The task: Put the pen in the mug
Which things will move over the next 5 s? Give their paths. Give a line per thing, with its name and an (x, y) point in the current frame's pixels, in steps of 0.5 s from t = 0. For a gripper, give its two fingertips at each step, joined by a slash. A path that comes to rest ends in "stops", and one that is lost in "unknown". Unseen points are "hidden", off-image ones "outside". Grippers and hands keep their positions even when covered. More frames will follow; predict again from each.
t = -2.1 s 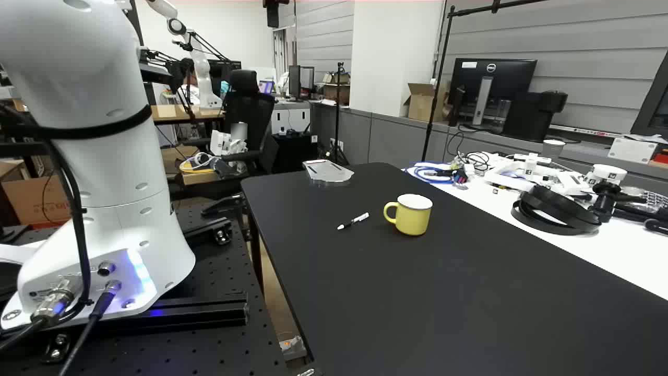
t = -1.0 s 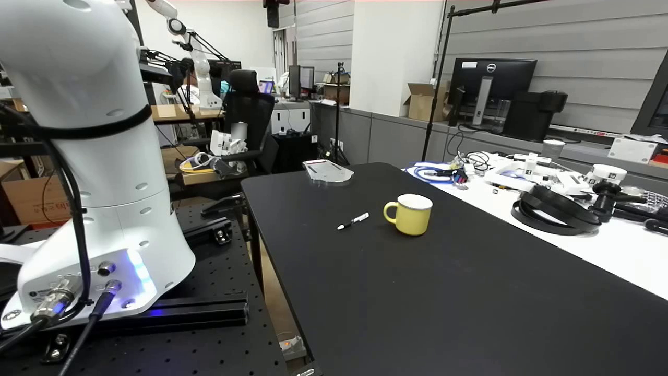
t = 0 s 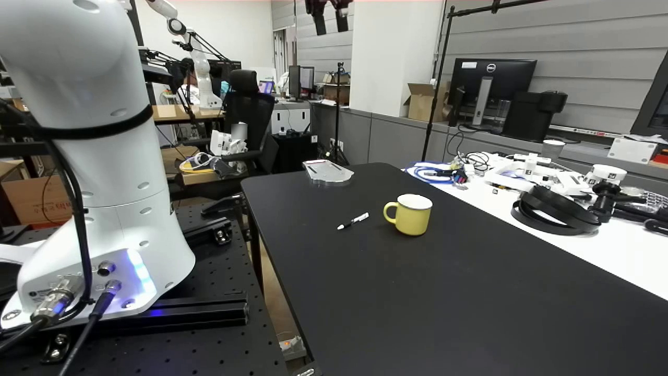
gripper: (344, 31)/(324, 34) (364, 73)/(343, 67) (360, 108)/(340, 102) (368, 127)/(348, 122) (368, 148)/(349, 141) (368, 166)/(349, 158) (370, 181)/(351, 171) (369, 183)/(351, 173) (368, 184)/(350, 175) (365, 203)/(347, 193) (366, 215)/(347, 203)

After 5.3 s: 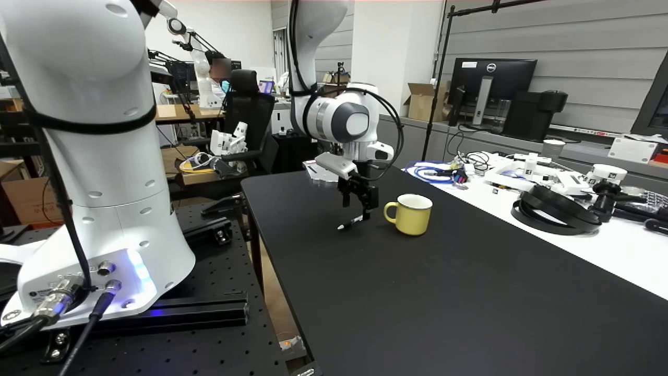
black and white marker pen: (353, 221) (353, 221) (353, 221) (357, 225) (360, 221) (361, 206) (367, 187) (376, 174) (388, 172) (399, 181) (405, 196)
gripper: (367, 218)/(348, 207) (366, 223)/(347, 211) (362, 225)/(352, 219) (363, 226)/(359, 223) (366, 224)/(362, 222) (365, 210)/(362, 207) (369, 193)/(366, 190) (378, 176)/(376, 173) (390, 177)/(388, 174) (401, 187)/(400, 183) (405, 201)/(405, 197)

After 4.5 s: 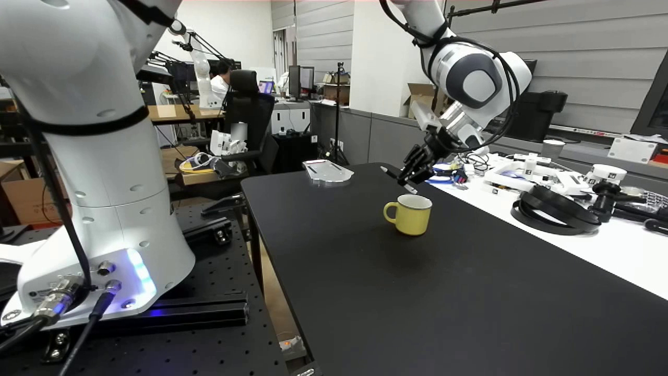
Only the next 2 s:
black and white marker pen: (399, 180) (404, 195) (410, 209) stops
gripper: (400, 186)/(400, 182) (405, 200)/(404, 196) (410, 203)/(409, 195) (423, 190)/(420, 173) (426, 186)/(421, 167)

